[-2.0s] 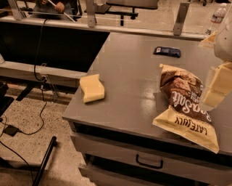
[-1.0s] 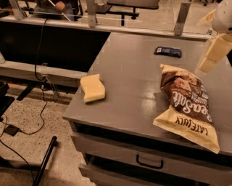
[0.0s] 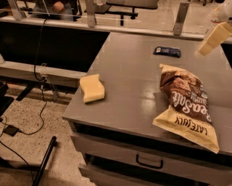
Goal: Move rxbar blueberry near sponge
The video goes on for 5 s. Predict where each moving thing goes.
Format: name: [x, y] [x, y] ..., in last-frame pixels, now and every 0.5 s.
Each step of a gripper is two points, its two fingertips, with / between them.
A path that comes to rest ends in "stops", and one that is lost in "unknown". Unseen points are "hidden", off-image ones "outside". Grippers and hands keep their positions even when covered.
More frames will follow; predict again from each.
dark blue RXBAR snack bar: [167, 52] [167, 52] [167, 52] [167, 52] [167, 52] [167, 52] [167, 52] [161, 51] stops
robot gripper with yellow fingers: [197, 55]/[207, 19] [191, 51]/[208, 19] [184, 49]/[205, 23] [176, 49]/[197, 29] [169, 53]/[188, 36] [167, 59]/[182, 44] [167, 61]/[176, 50] [166, 60]/[172, 51] [165, 58]/[176, 46] [161, 57]/[178, 41] [156, 58]/[173, 41]

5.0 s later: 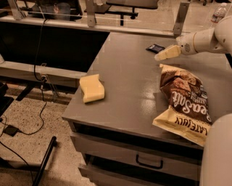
dark blue RXBAR snack bar: [159, 50] [159, 50] [158, 51] [154, 52] [149, 53] [143, 50] [142, 48] [146, 60] [144, 73] [142, 73] [136, 65]
brown and yellow chip bag: [186, 106] [186, 106] [186, 106] [186, 106] [186, 106] [186, 106] [186, 106] [186, 106] [191, 111] stops
robot gripper with yellow fingers: [156, 58]/[173, 41] [154, 57]/[165, 45] [154, 55]/[159, 48] [153, 54]/[155, 49] [148, 54]/[150, 49] [143, 51]/[146, 46] [142, 49]/[145, 43] [147, 62]/[148, 55] [146, 75]/[147, 67] [144, 76]/[145, 67] [138, 68]/[138, 59]

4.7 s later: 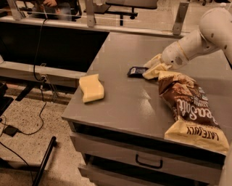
dark blue RXBAR snack bar: [142, 73] [133, 61] [132, 58] [132, 62] [130, 70] [127, 78] [123, 80] [119, 81] [117, 84] [117, 85] [117, 86]
robot gripper with yellow fingers: [144, 76]/[145, 67] [134, 64]/[135, 55] [133, 61]/[134, 51] [134, 64]/[134, 55] [132, 72]/[132, 63] [130, 80]/[129, 71] [125, 82]/[123, 73] [120, 83]/[118, 74] [119, 86]/[117, 77] [124, 88]/[118, 70] [129, 89]/[119, 63]

